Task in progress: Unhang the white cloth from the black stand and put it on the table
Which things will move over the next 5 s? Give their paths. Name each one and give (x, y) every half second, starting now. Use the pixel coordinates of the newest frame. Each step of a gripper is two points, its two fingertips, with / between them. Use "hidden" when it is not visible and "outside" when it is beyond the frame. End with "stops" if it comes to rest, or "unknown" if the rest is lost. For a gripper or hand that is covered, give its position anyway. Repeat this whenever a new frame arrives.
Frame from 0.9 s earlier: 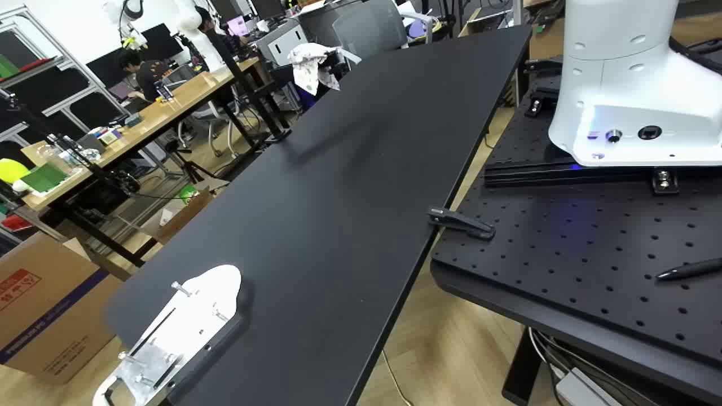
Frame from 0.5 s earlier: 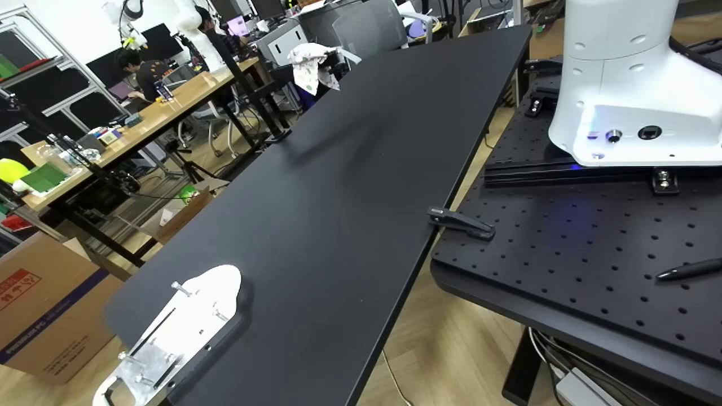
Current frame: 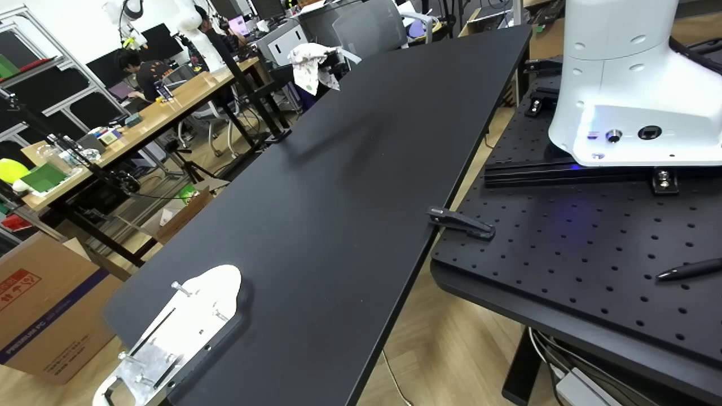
white patterned cloth: (312, 67) (312, 67) (312, 67) (312, 67) (312, 67) (312, 67) (312, 67) (313, 69) (312, 100) (315, 132) (326, 147)
black robot gripper: outside outside outside (284, 53)/(311, 39) (289, 53)/(311, 41) (297, 52)/(311, 45) (305, 52)/(310, 49) (298, 48)/(303, 47) (297, 72)/(302, 70) (299, 109)/(305, 105) (302, 124)/(314, 109)

